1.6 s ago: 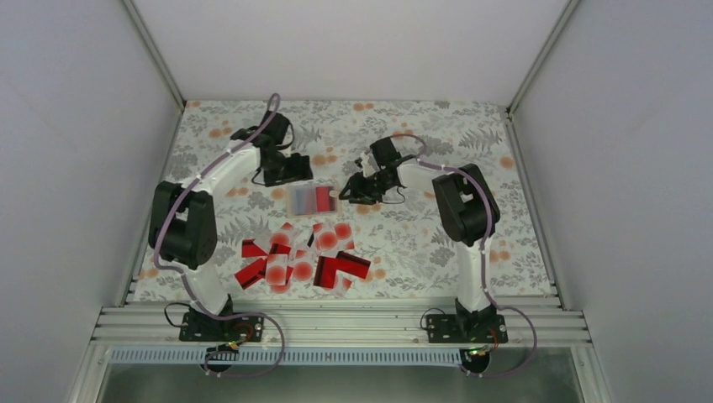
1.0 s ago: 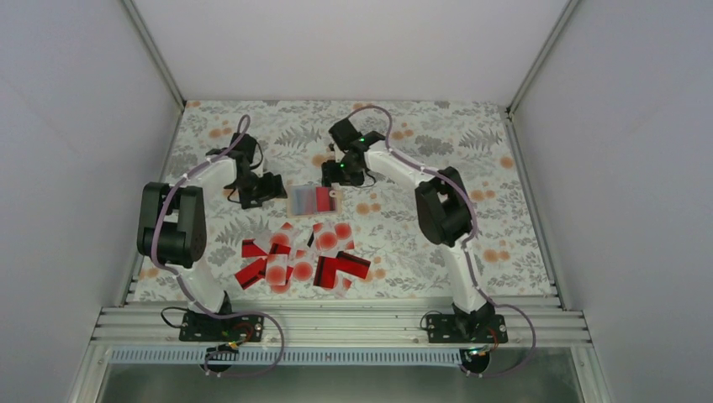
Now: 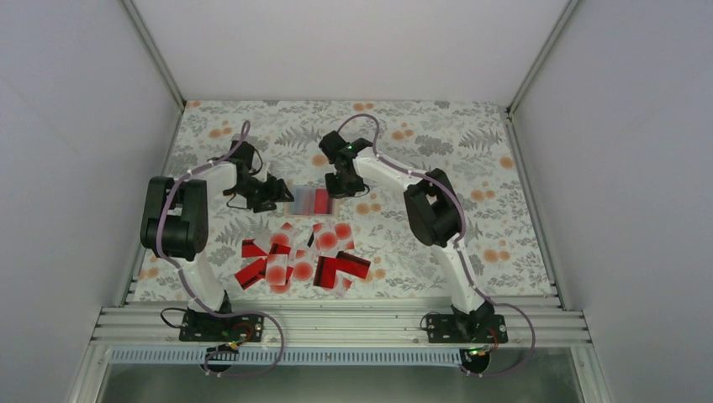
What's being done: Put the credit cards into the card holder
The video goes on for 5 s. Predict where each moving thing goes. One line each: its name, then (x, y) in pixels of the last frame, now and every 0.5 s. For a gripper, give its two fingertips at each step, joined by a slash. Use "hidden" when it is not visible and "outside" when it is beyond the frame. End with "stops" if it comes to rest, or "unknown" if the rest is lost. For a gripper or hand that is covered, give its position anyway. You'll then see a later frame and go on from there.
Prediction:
robot's left gripper: (276, 207)/(293, 199) (283, 206)/(297, 198) (284, 206)/(298, 199) (289, 201)/(303, 194) (297, 201)/(311, 195) (312, 197)/(327, 193) (321, 205)/(333, 200) (324, 204)/(329, 202) (305, 187)/(310, 186) (311, 201)/(315, 200) (319, 201)/(323, 201)

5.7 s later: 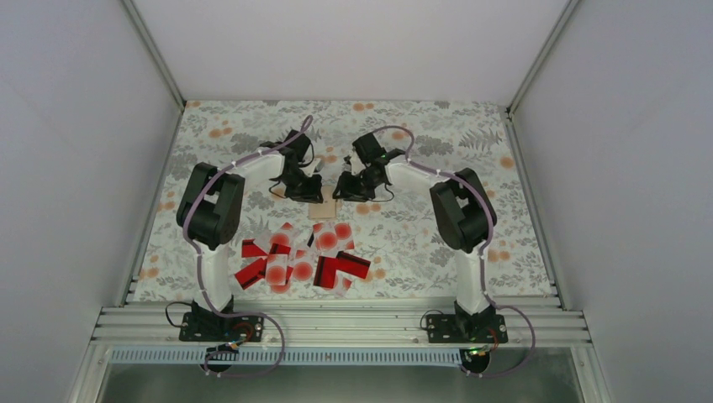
robot's right gripper: (334, 197)/(344, 199) (345, 204)/(353, 205) (354, 201)/(359, 203) (344, 201)/(347, 201) (331, 201)/(334, 202) stops

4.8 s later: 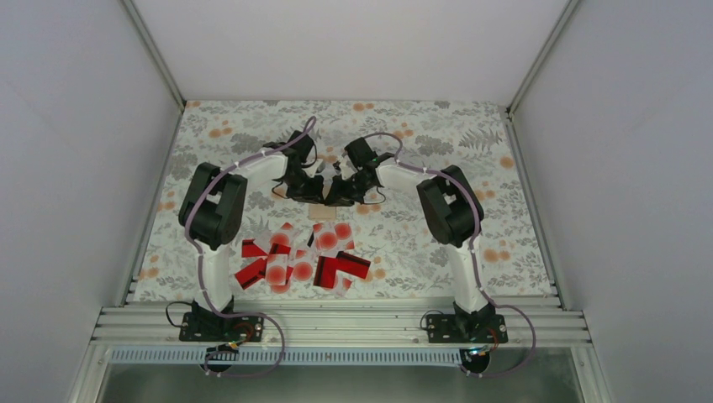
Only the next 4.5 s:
robot's left gripper: (319, 203)/(324, 203) (322, 202)/(326, 202) (325, 201)/(329, 202) (325, 201)/(330, 202) (324, 202)/(328, 203) (324, 201)/(328, 202) (323, 198)/(327, 199) (298, 150)/(318, 152) (227, 146)/(269, 148) (207, 174)/(250, 174)
robot's right gripper: (327, 203)/(329, 204) (329, 200)/(332, 201) (334, 189)/(336, 190) (336, 200)/(337, 200) (336, 200)/(338, 200) (346, 189)/(348, 190) (359, 169)/(364, 170) (367, 126)/(400, 128) (398, 154)/(433, 150) (410, 174)/(445, 172)

